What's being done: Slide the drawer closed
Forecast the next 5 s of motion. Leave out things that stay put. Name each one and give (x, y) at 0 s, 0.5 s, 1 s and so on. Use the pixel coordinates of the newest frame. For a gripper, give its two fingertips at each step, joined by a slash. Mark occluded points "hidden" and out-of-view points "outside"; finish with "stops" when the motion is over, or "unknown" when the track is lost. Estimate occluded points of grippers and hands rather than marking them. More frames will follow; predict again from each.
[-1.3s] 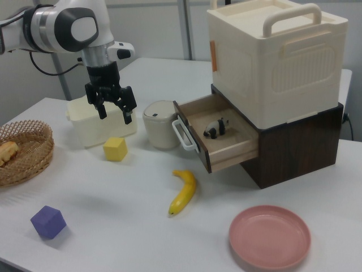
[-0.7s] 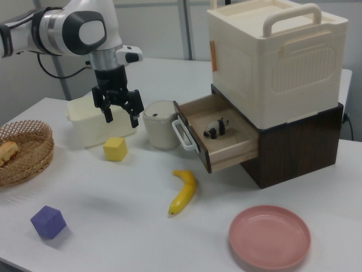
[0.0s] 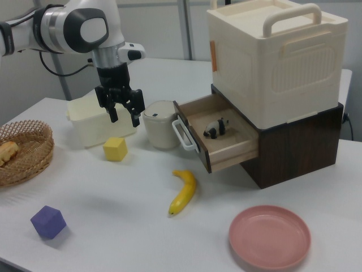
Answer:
wooden drawer with white handle: (217, 131) (217, 131) (217, 131) (219, 130) (225, 129) (231, 127) (237, 126) (244, 124) (248, 123) stops
toy panda: (216, 128) (216, 128) (216, 128) (219, 127) (224, 126) (230, 124) (238, 122) (245, 120) (249, 119) stops
gripper: (137, 126)/(117, 122) (128, 127)/(123, 125) (140, 132)/(137, 129) (157, 139)/(156, 135) (177, 137)/(176, 133) (197, 125)/(195, 122) (211, 122)/(209, 119) (221, 118)/(219, 115) (228, 111)/(225, 108) (230, 105)/(227, 101) (217, 119)/(214, 116)

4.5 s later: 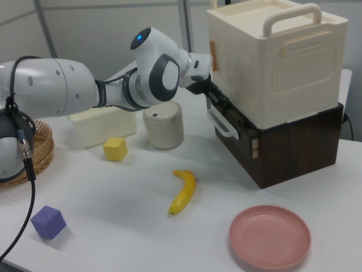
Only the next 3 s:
wooden drawer with white handle: (248, 123) (248, 123) (248, 123) (248, 123) (251, 122) (253, 121) (256, 121)
gripper: (230, 105)/(227, 101) (217, 119)/(215, 116) (186, 137)/(184, 134) (210, 130)/(207, 127) (220, 121)/(217, 118) (224, 114)/(221, 112) (171, 127)/(164, 124)

